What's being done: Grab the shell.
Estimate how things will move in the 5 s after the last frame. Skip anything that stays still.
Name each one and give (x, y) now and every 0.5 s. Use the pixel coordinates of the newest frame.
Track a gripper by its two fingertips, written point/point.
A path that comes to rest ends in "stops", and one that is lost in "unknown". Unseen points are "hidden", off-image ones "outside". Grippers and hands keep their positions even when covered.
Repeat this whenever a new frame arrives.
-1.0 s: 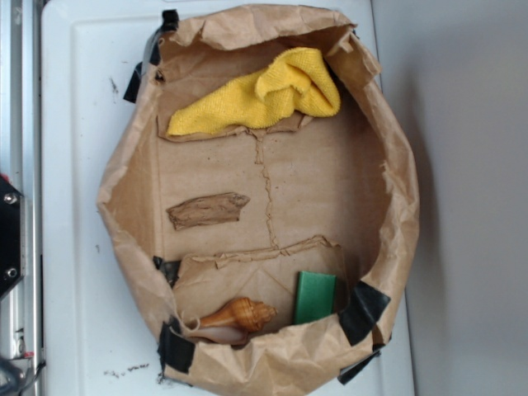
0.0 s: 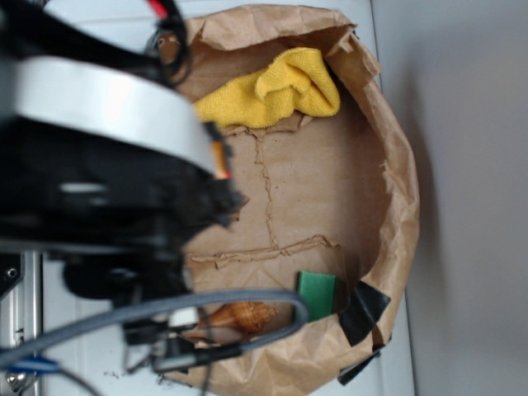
orange conch shell: (234, 321) (234, 321) (234, 321) (234, 321) (234, 322) (235, 333) (236, 343) (240, 346) (246, 348) (251, 351) hidden
black robot gripper: (182, 318)/(175, 140) (247, 277)/(240, 132) (249, 263)/(241, 136) (242, 272)/(231, 152) (240, 318)/(231, 207) (242, 314)/(236, 211) (243, 309)/(237, 208) (248, 330)/(241, 229) (253, 361)/(246, 264) (260, 366)/(252, 299) (262, 364)/(254, 316)

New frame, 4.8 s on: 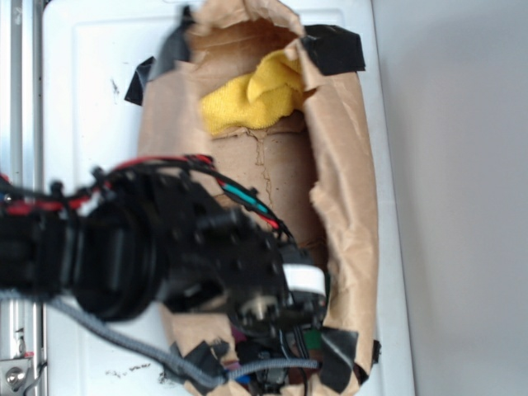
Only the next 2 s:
orange conch shell: hidden (251, 337) (236, 296) hidden hidden
black robot gripper: (262, 369)/(254, 318) (262, 357)/(254, 314) (254, 318)/(245, 274) (245, 299)/(237, 251) (239, 297)/(233, 243)

